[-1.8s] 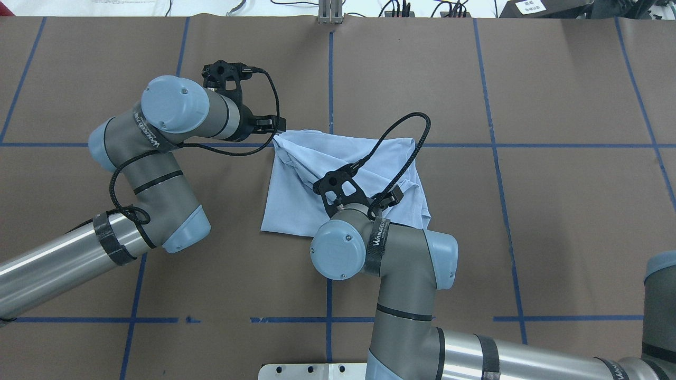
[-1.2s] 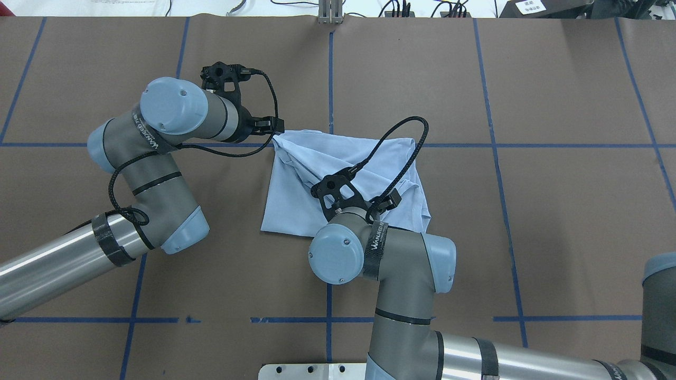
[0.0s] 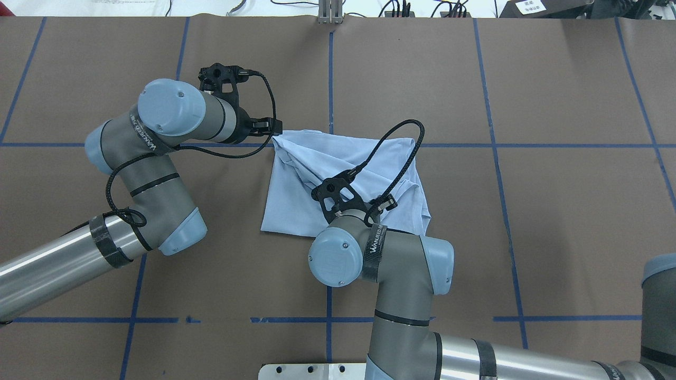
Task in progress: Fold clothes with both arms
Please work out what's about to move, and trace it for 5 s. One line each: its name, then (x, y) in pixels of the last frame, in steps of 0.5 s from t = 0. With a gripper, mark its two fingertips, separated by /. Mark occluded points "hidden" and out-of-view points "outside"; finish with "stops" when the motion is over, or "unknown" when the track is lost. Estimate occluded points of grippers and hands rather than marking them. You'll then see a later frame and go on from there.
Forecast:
robot's right gripper: (361, 210)/(380, 199) (372, 195)/(373, 195) (384, 163)/(385, 162) (383, 138)/(390, 135) (365, 120)/(399, 106) (339, 152)/(376, 137) (333, 186)/(367, 169) (340, 200)/(365, 187) (345, 208)/(367, 196) (347, 209)/(368, 197) (347, 213)/(367, 202)

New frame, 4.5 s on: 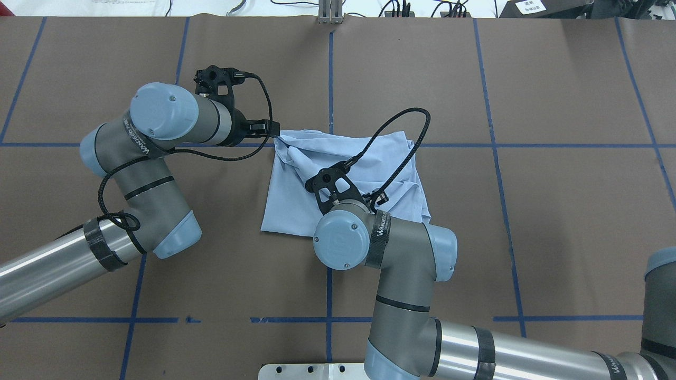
robot's left gripper: (239, 134)/(275, 133) (239, 134)/(275, 133) (238, 134)/(274, 133) (237, 135)/(273, 134) (238, 135)/(273, 134) (238, 135)/(274, 134) (240, 137)/(276, 136) (267, 143)/(302, 139) (287, 147)/(317, 143) (292, 128)/(306, 124) (292, 120)/(307, 116)
robot's right gripper: (347, 209)/(368, 198) (346, 214)/(367, 202) (354, 211)/(364, 205) (368, 190)/(368, 189) (381, 152)/(381, 151) (388, 128)/(389, 127) (378, 110)/(391, 105) (369, 80)/(407, 70) stops

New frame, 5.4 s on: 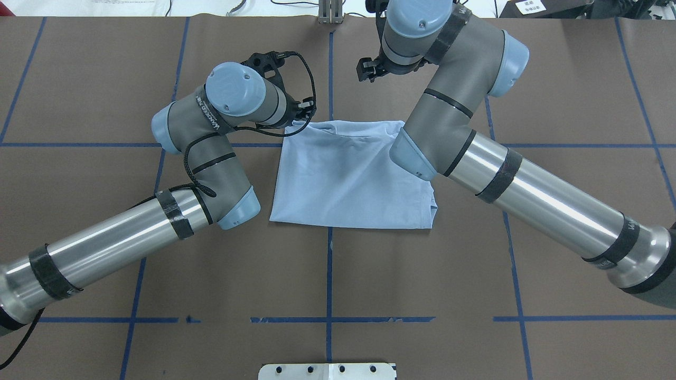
light blue shirt: (353, 175) (353, 175) (353, 175) (350, 173) (338, 164) (330, 158) stops
robot's left gripper: (292, 121)/(307, 117) (290, 125)/(305, 121) (295, 131)/(306, 128) (293, 123)/(293, 123) (266, 105)/(266, 105) (257, 103)/(274, 100) (176, 85)/(217, 90) (2, 47)/(50, 68) outside outside outside
robot's right gripper: (372, 78)/(411, 68) (372, 78)/(411, 68) (373, 78)/(412, 68) (373, 79)/(412, 69) (375, 80)/(414, 70) (379, 81)/(418, 72) (446, 62)/(485, 54) (603, 41)/(642, 26) outside outside outside

